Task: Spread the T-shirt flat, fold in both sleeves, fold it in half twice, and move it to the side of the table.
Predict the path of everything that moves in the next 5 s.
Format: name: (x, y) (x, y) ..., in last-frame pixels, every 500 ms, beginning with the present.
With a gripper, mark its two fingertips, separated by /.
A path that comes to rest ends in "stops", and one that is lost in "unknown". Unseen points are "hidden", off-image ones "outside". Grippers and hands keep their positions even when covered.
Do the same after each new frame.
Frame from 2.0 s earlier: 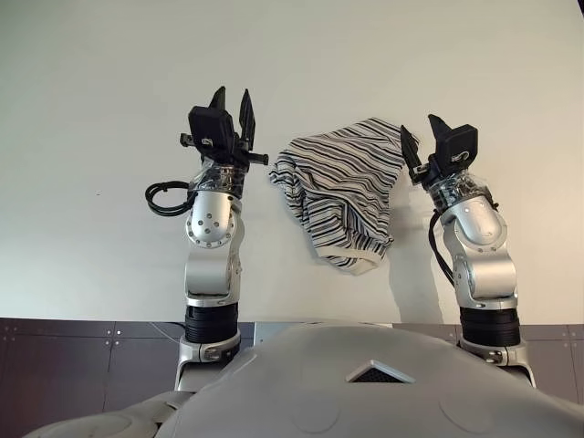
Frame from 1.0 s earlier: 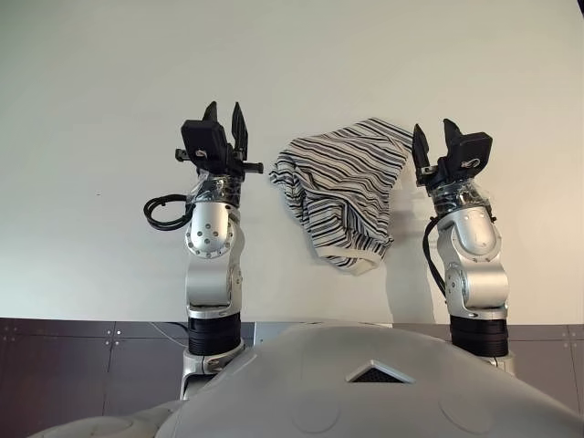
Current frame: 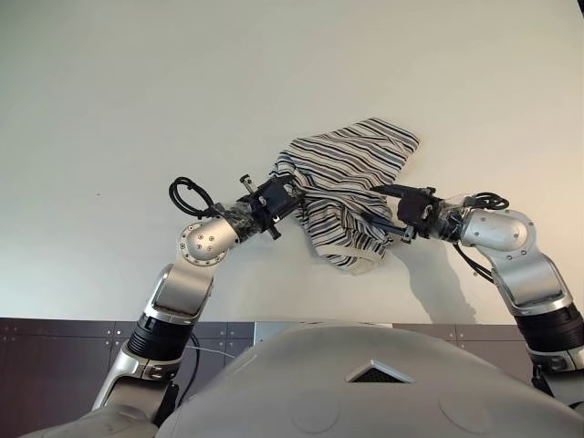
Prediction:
striped T-shirt: (345, 190) (351, 184) (341, 186) (340, 187) (349, 173) (364, 149) (358, 150) (339, 167) (331, 172) stops
left gripper: (297, 180)/(306, 193) (296, 203)/(303, 221) (279, 188)/(287, 207) (285, 183)/(293, 203) (275, 160)/(287, 179) (255, 125)/(272, 142) (266, 135)/(280, 152) (296, 175)/(304, 193) (311, 186)/(316, 201) (316, 178)/(319, 187) (322, 169)/(324, 172)
right gripper: (361, 215)/(370, 189) (411, 171)/(420, 145) (411, 276)/(407, 252) (396, 252)/(392, 232) (403, 181)/(401, 165) (424, 79)/(427, 67) (422, 89)/(425, 79) (404, 173)/(406, 166) (394, 208)/(396, 202) (390, 209)/(392, 203) (386, 208)/(389, 203)

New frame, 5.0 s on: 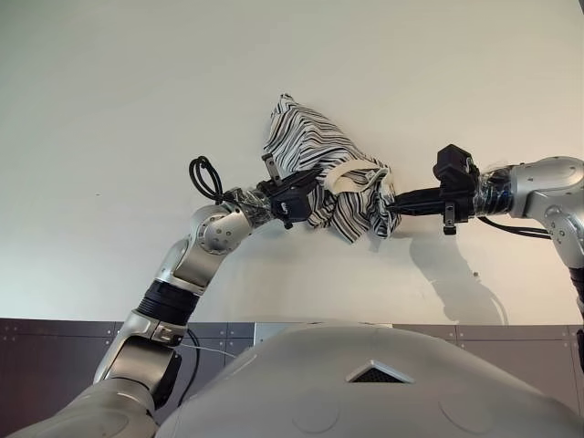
striped T-shirt: (330, 168) (352, 122) (343, 23) (363, 44) (341, 189) (339, 196) (336, 203) (327, 189) stops
left gripper: (322, 169)/(324, 172) (281, 49)/(284, 54) outside (246, 19)/(247, 25) (285, 272)/(285, 281) (280, 216)/(282, 227) (276, 160)/(280, 172) (257, 134)/(262, 148) (231, 115)/(240, 130) (211, 229)/(217, 241) (206, 230)/(211, 239)
right gripper: (386, 208)/(389, 203) (443, 106)/(444, 100) outside outside (427, 263)/(427, 257) (396, 192)/(399, 183) (366, 121)/(370, 109) (398, 99)/(405, 86) (472, 24)/(489, 16) (524, 88)/(540, 79) (527, 96)/(544, 87)

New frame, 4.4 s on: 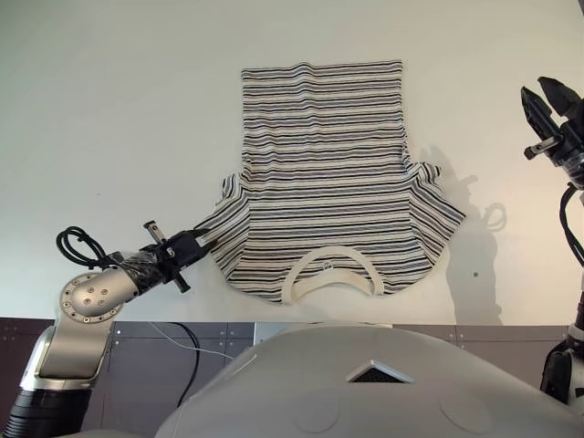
left gripper: (212, 229)/(218, 242) (207, 230)/(212, 239) (203, 230)/(206, 237) (203, 231)/(205, 235) (221, 230)/(225, 237) (239, 229)/(246, 240) (241, 242)/(248, 254) (234, 237)/(241, 249) (244, 213)/(251, 226) (256, 207)/(263, 220) (260, 216)/(267, 229)
right gripper: (523, 87)/(539, 78) (526, 94)/(543, 85) (529, 102)/(546, 93) (528, 116)/(545, 108) (507, 157)/(522, 150) (486, 197)/(498, 192) (458, 221)/(464, 216) (444, 223)/(446, 218) (432, 211)/(435, 207) (407, 213)/(411, 206) (388, 227)/(394, 216)

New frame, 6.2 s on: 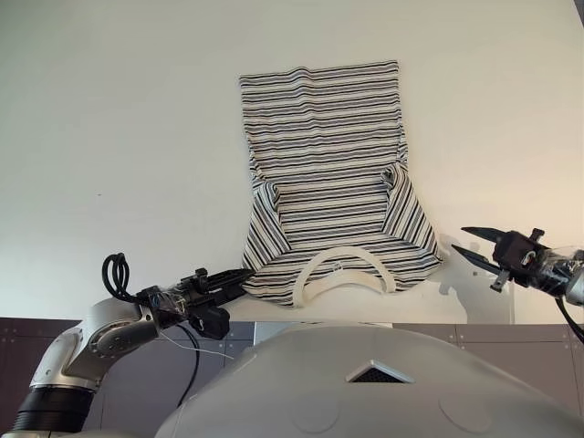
striped T-shirt: (332, 189) (331, 189) (327, 188) (328, 189) (335, 193) (346, 195) (346, 152) (346, 147) (346, 146) (346, 155) (347, 171)
left gripper: (253, 271)/(250, 288) (250, 271)/(246, 281) (242, 264)/(240, 269) (244, 256)/(242, 261) (253, 239)/(250, 245) (245, 195)/(244, 200) (252, 92)/(254, 98) (246, 60)/(256, 73) (271, 110)/(281, 126) (300, 129)/(305, 147) (313, 69)/(317, 91)
right gripper: (451, 245)/(461, 228) (453, 276)/(452, 255) (426, 264)/(423, 245) (423, 262)/(419, 252) (440, 266)/(437, 259) (462, 229)/(461, 221) (447, 114)/(453, 106) (442, 99)/(454, 89) (418, 118)/(427, 103) (383, 143)/(388, 125) (358, 147)/(361, 129)

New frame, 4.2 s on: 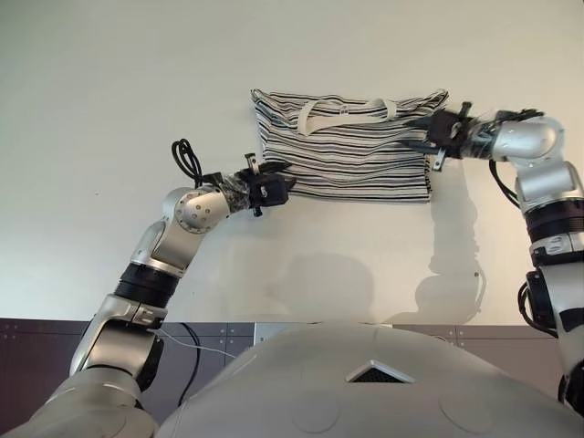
striped T-shirt: (346, 146) (346, 161) (347, 171) (346, 171) (346, 170) (351, 169) (375, 171) (375, 181) (339, 203) (325, 213) (327, 214)
left gripper: (292, 164)/(297, 180) (305, 105)/(309, 124) (319, 129)/(321, 149) (314, 217)/(314, 233) (312, 198)/(313, 215) (349, 170)/(352, 191) (320, 189)/(321, 207) (298, 202)/(298, 217) (286, 204)/(284, 221) (308, 182)/(308, 201) (317, 234)/(316, 249)
right gripper: (398, 141)/(404, 123) (373, 145)/(377, 127) (370, 164)/(373, 147) (406, 181)/(408, 165) (408, 170)/(411, 152) (369, 172)/(371, 150) (405, 149)/(409, 126) (397, 153)/(402, 127) (325, 194)/(327, 167) (376, 220)/(376, 196) (382, 222)/(381, 202)

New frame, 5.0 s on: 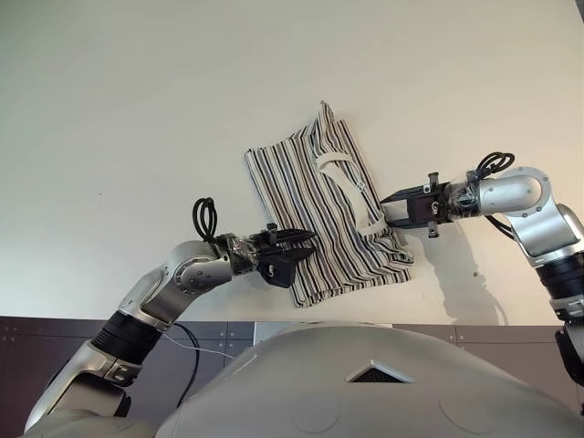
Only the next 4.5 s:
striped T-shirt: (327, 214) (320, 199) (321, 206) (322, 212) (323, 216) (325, 215) (326, 214) (331, 215) (335, 215) (338, 219)
left gripper: (317, 234)/(316, 249) (287, 206)/(287, 221) (288, 215)/(288, 230) (290, 224)/(290, 239) (291, 229)/(291, 244) (291, 227)/(291, 242) (291, 225)/(291, 240) (292, 223)/(292, 239) (290, 221)/(291, 237) (291, 228)/(293, 244)
right gripper: (382, 222)/(381, 202) (385, 192)/(388, 167) (380, 194)/(383, 169) (375, 197)/(378, 172) (378, 202)/(381, 178) (396, 210)/(396, 189) (366, 178)/(367, 158) (361, 166)/(362, 146) (400, 170)/(399, 147) (387, 234)/(385, 210)

